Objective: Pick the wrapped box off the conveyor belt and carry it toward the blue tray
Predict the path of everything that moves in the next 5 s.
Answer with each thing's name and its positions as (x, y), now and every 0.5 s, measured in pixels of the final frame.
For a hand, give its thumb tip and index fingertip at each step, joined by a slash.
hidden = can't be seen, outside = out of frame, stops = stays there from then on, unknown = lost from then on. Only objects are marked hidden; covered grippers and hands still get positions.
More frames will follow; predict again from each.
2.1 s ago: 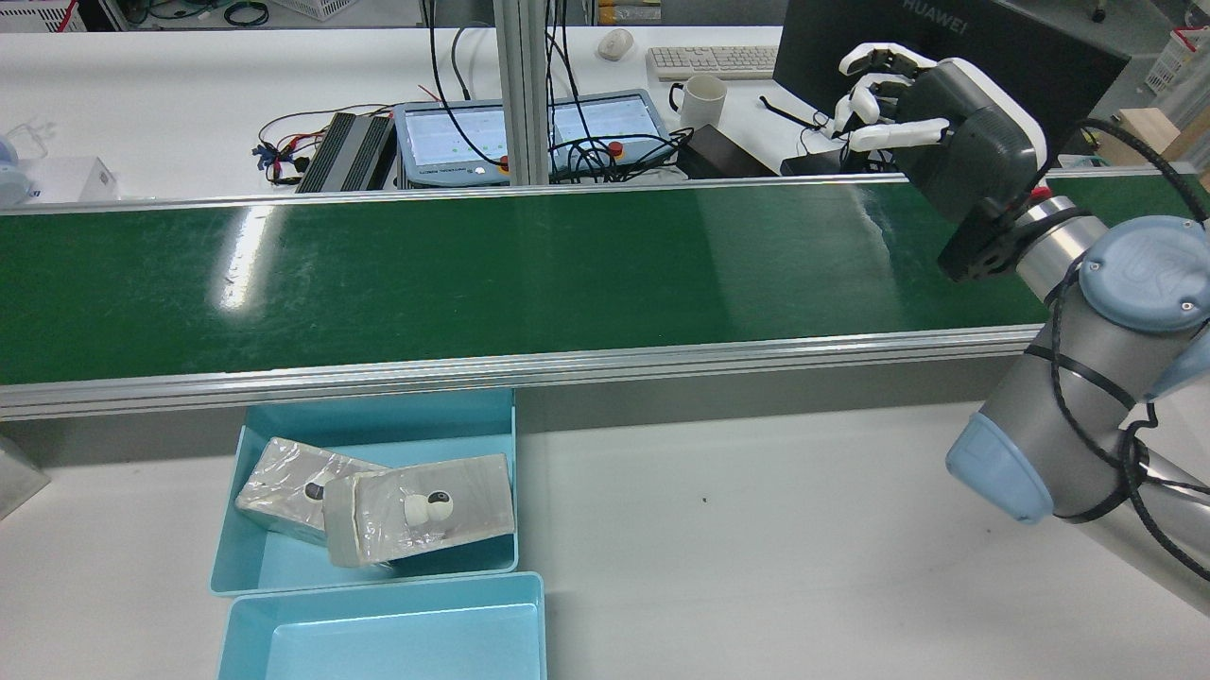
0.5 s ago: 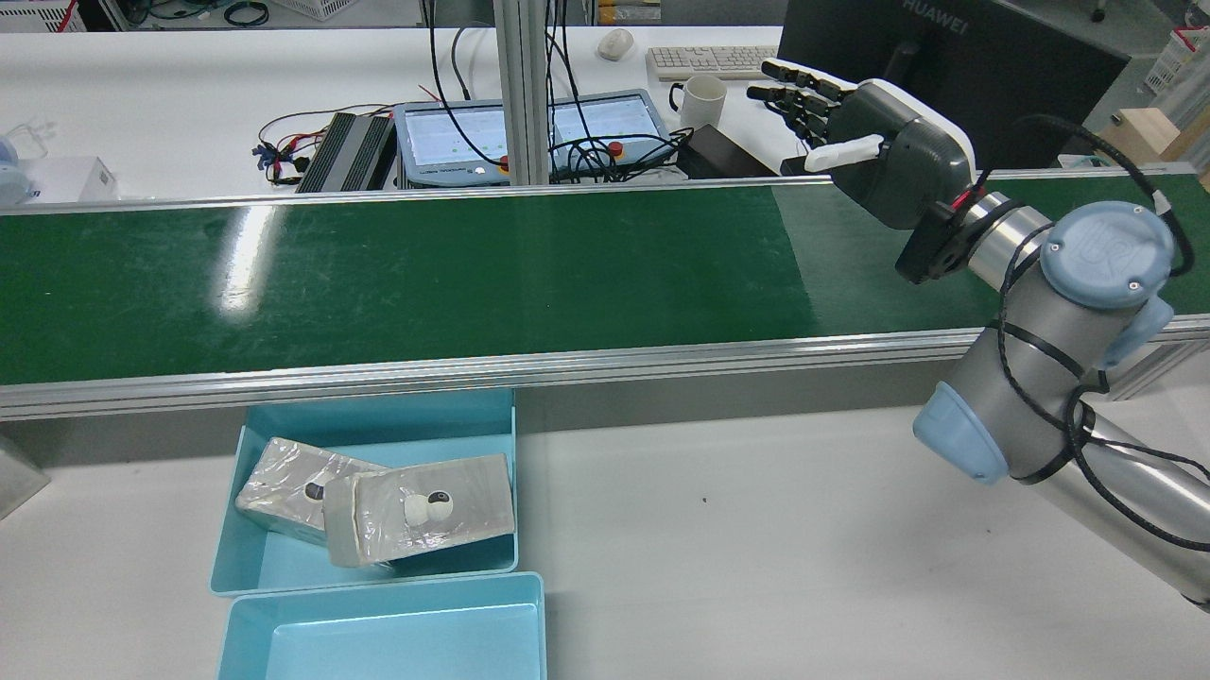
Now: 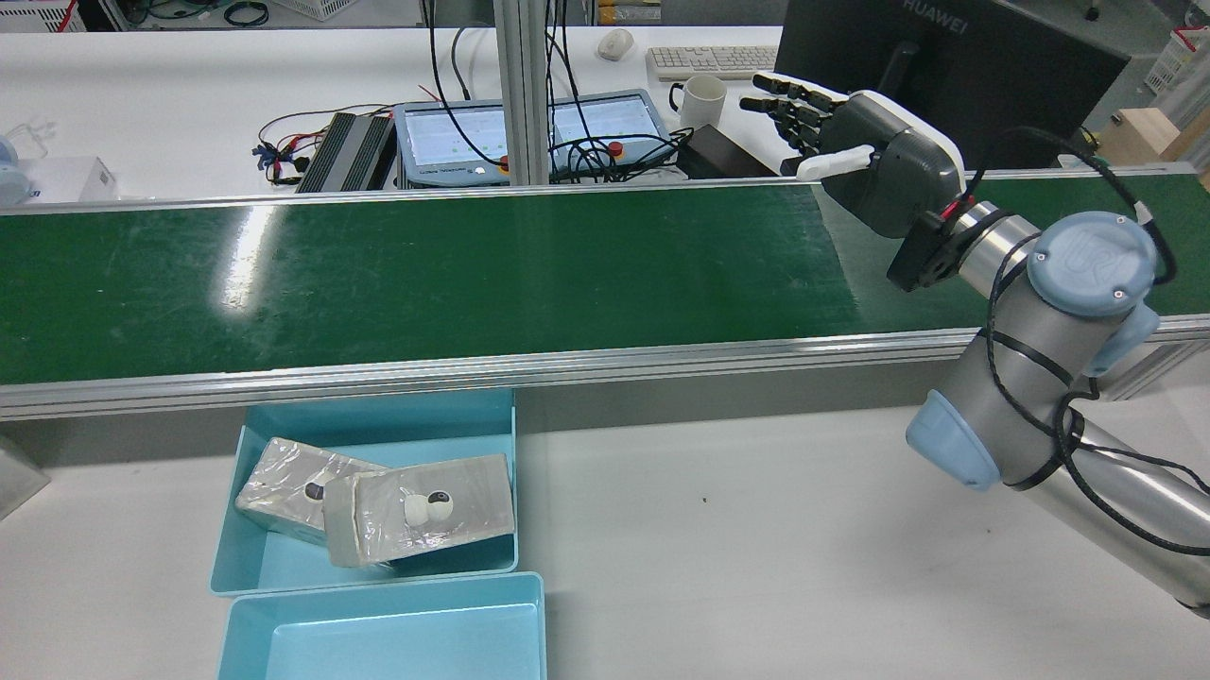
tall wrapped white box: hidden hidden hidden (6, 270) (22, 258) (29, 251) (49, 243) (72, 234) (105, 230) (144, 229) (183, 228)
five-fingered robot hand: (796, 172)/(739, 104) (796, 172)/(739, 104) (793, 167)/(739, 99) (789, 163)/(736, 95) (791, 152)/(731, 96) (791, 156)/(730, 96) (783, 167)/(730, 103) (774, 178)/(730, 111) (758, 192)/(722, 121) (737, 209)/(708, 133) (744, 204)/(715, 125)

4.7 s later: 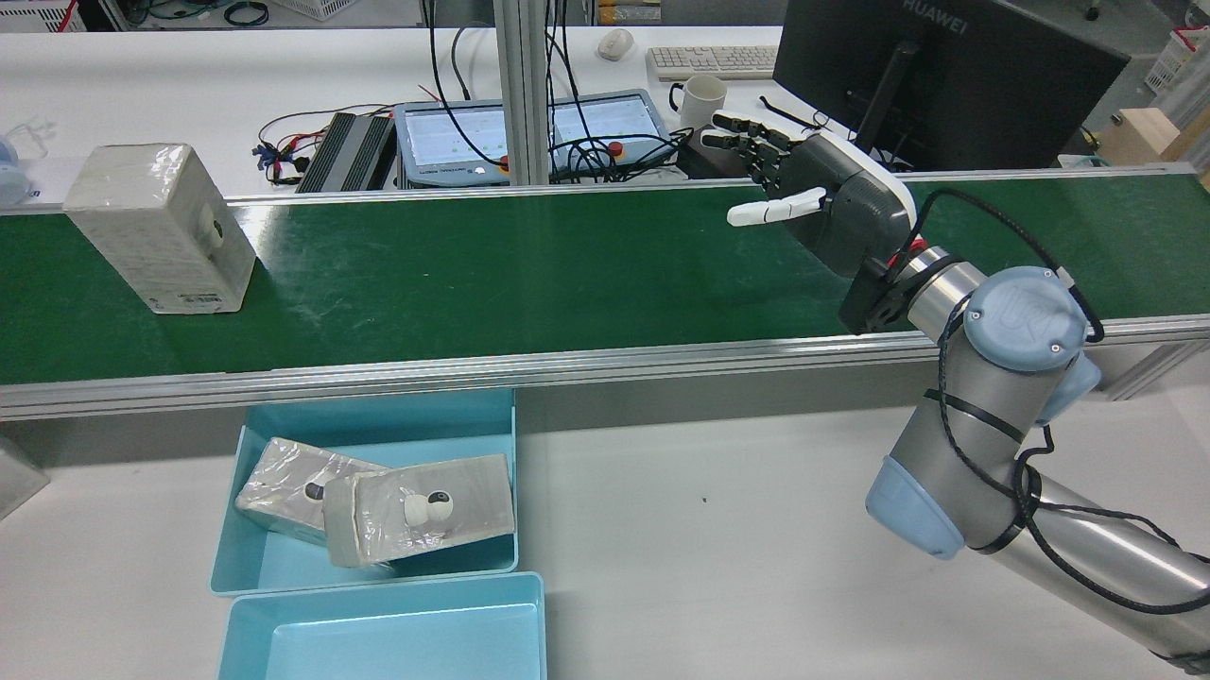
tall wrapped white box: (163, 229) (200, 227) (230, 226) (268, 224) (313, 222) (352, 220) (387, 218) (423, 216) (459, 214) (487, 213) (526, 212)
five-fingered robot hand: (728, 217)/(701, 138) (758, 193)/(726, 114) (779, 176)/(743, 99) (788, 169)/(752, 93) (762, 168)/(730, 94) (734, 175)/(700, 104) (716, 185)/(680, 117) (690, 205)/(660, 134) (674, 218)/(648, 145) (660, 218)/(638, 143) (622, 234)/(603, 156)

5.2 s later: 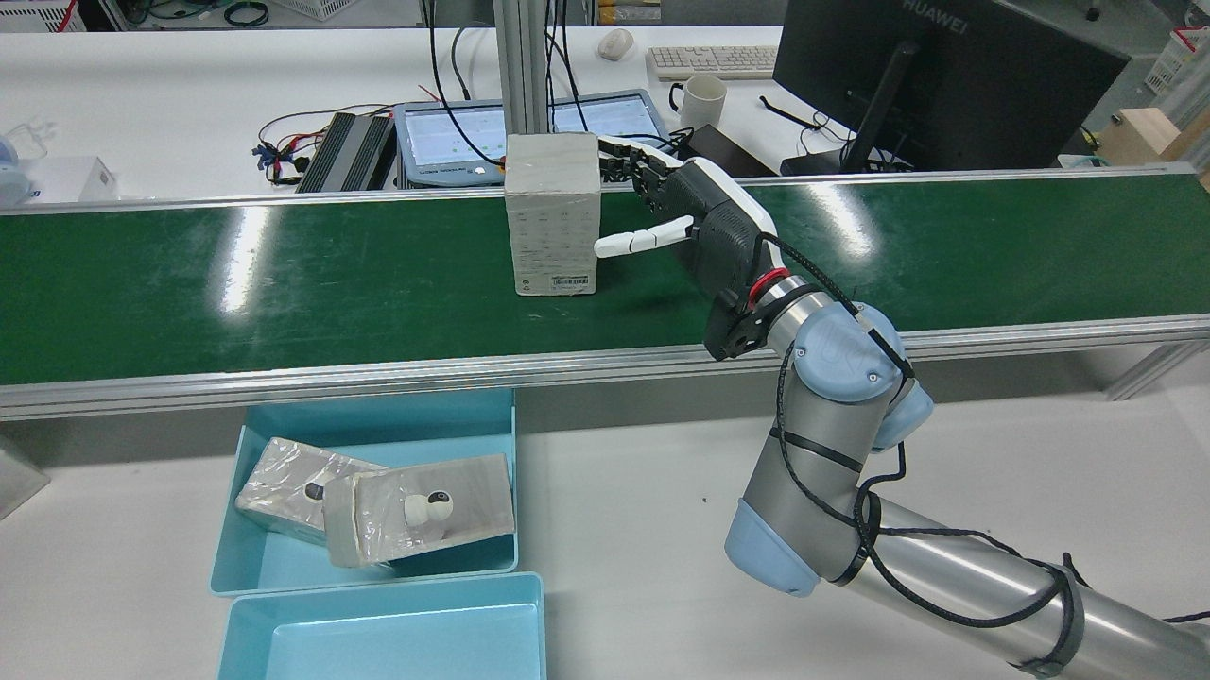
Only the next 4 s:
tall wrapped white box: (552, 212) (584, 208) (569, 188) (554, 169) (508, 254) (454, 368) (456, 356) (479, 425) (480, 429)
wrapped white box with camera picture: (420, 510) (420, 510) (420, 510) (420, 510) (420, 510) (420, 510) (420, 510) (452, 515) (453, 516)
five-fingered robot hand: (596, 249)/(579, 168) (565, 240)/(563, 187) (554, 208)/(556, 156) (543, 175)/(548, 126) (498, 268)/(506, 204) (444, 396)/(453, 314) (448, 391)/(454, 306) (462, 432)/(452, 275) (587, 329)/(574, 224)

